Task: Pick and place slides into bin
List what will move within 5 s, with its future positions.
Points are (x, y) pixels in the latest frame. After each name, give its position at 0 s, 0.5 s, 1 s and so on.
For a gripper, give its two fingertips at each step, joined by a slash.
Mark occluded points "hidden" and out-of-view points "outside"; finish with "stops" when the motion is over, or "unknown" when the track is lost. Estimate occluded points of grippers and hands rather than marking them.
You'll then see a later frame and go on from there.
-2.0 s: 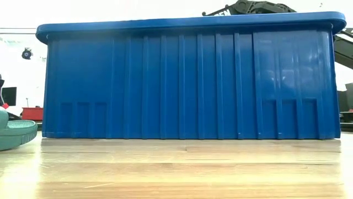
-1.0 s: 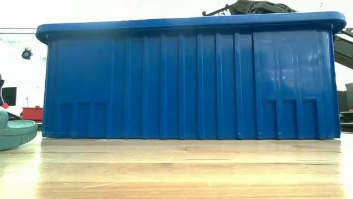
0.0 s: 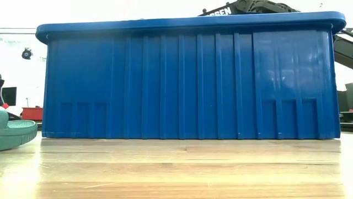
right gripper: outside outside outside outside outside outside (291, 17)/(298, 17) (301, 28)/(309, 28) (298, 42)/(308, 42) (298, 43)/(308, 43) (297, 46)/(307, 46)

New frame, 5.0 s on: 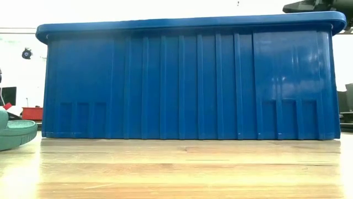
green slide sandal: (12, 132) (12, 132) (12, 132) (12, 132) (12, 132) (12, 132) (13, 133) (10, 130) (9, 61) hidden hidden

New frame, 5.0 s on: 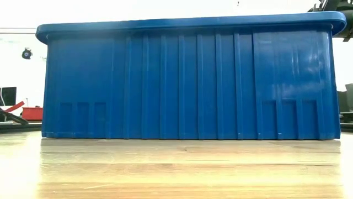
left gripper: outside outside outside outside (141, 50)/(148, 48) (141, 66)/(149, 65) (137, 78)/(145, 77) (132, 89)/(141, 88) (127, 91)/(144, 90) (123, 86)/(143, 85) (119, 76)/(139, 74)

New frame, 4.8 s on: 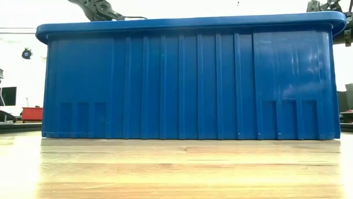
left gripper: (121, 82)/(141, 81) (115, 67)/(136, 65) (104, 45)/(124, 43) (90, 24)/(114, 16) outside outside outside outside outside outside outside
right gripper: outside outside outside outside outside outside (296, 30)/(305, 30) (295, 7)/(302, 8) outside outside outside

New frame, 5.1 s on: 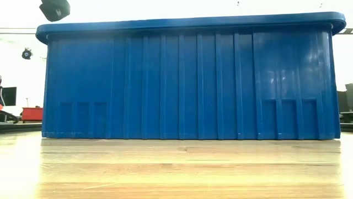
black slide sandal: hidden hidden hidden hidden hidden hidden (335, 34) hidden hidden hidden (170, 3)

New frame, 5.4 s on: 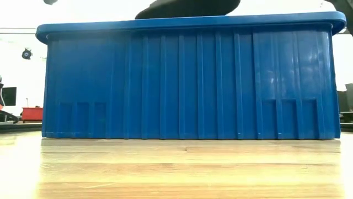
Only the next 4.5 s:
black slide sandal: (190, 7) (189, 21) (184, 20) hidden hidden hidden hidden hidden hidden hidden
right gripper: outside (171, 20)/(181, 20) (167, 19)/(176, 19) (166, 37)/(176, 37) (165, 56)/(175, 56) (164, 76)/(175, 76) (161, 83)/(181, 83) (161, 70)/(183, 70) (170, 45)/(193, 47) (193, 20)/(216, 11)

